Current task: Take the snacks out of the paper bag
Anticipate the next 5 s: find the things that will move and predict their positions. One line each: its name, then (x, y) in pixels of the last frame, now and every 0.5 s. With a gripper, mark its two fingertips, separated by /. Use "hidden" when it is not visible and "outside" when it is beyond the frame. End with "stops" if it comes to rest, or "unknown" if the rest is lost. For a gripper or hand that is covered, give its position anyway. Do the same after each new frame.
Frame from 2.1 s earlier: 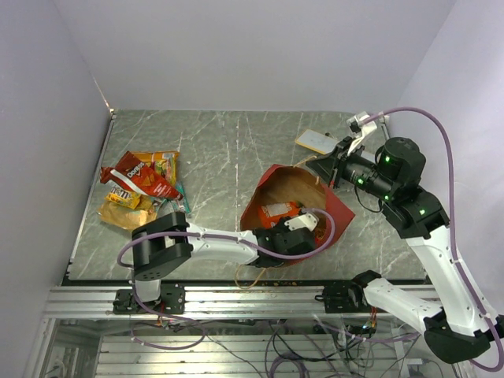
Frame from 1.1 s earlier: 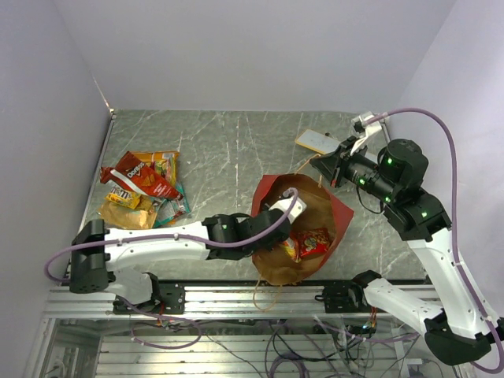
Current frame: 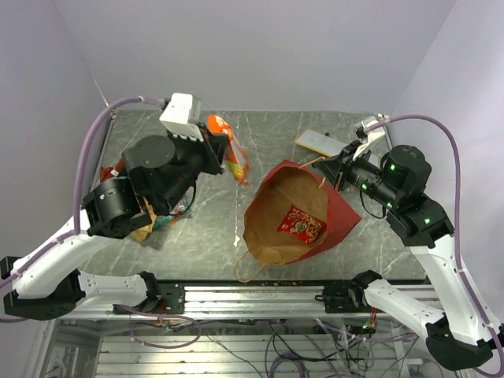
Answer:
red paper bag: (299, 213) (299, 215) (299, 215) (300, 218) (299, 221) (299, 222) (299, 223) (299, 224) (299, 224) (303, 227) (305, 225)
orange snack packet: (231, 150) (208, 134) (181, 131) (169, 139) (177, 157) (184, 153) stops
small red snack packet: (301, 224) (302, 226) (302, 226) (302, 228) (302, 231) (302, 231) (302, 231) (303, 230) (304, 229) (306, 228) (314, 226)
robot's left gripper: (229, 135)/(229, 135) (191, 116)/(191, 116) (170, 111)/(170, 111) (162, 127)/(162, 127) (157, 137)/(168, 136) (199, 154)/(213, 153) (270, 219)/(285, 234) (294, 236)/(305, 257) (286, 233)/(295, 252) (291, 228)/(298, 242) (297, 226)/(297, 226)
robot's right gripper: (316, 161)/(317, 161) (315, 162)/(316, 162) (316, 164)/(316, 164) (320, 166)/(320, 165) (315, 168)/(315, 167) (316, 172)/(316, 172) (312, 178)/(313, 177) (313, 175)/(314, 175) (313, 174)/(314, 174) stops

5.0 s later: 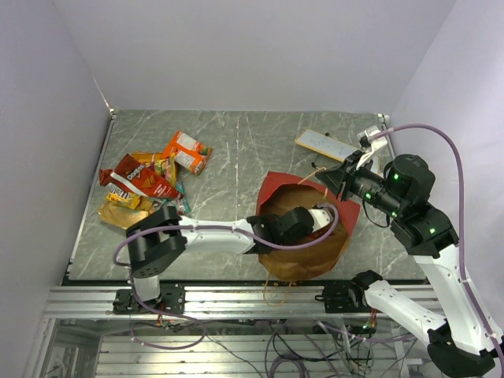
red paper bag: (306, 225) (309, 221) (306, 219) (306, 218) (306, 218) (305, 216) (298, 211) (276, 196) (307, 192) stops
small red snack packet: (315, 226) (317, 228) (285, 167) (213, 120) (157, 139) hidden (151, 141) hidden (151, 141) stops
robot's left gripper: (297, 226)/(297, 226) (294, 225)/(294, 225) (257, 169)/(257, 169) (194, 124)/(194, 124) (160, 139)/(160, 139) (161, 156)/(169, 159) (160, 141)/(185, 143) (164, 130)/(192, 127) (171, 128)/(197, 124) (183, 127)/(207, 117) (131, 116)/(157, 106)
robot's right gripper: (317, 172)/(318, 171) (322, 164)/(323, 164) (321, 160)/(322, 160) (321, 160)/(321, 160) (322, 160)/(323, 160) (320, 160)/(320, 160) (298, 144)/(299, 144) (330, 144)/(331, 144) (356, 164)/(358, 165) (348, 150)/(383, 154) (410, 125)/(450, 135)

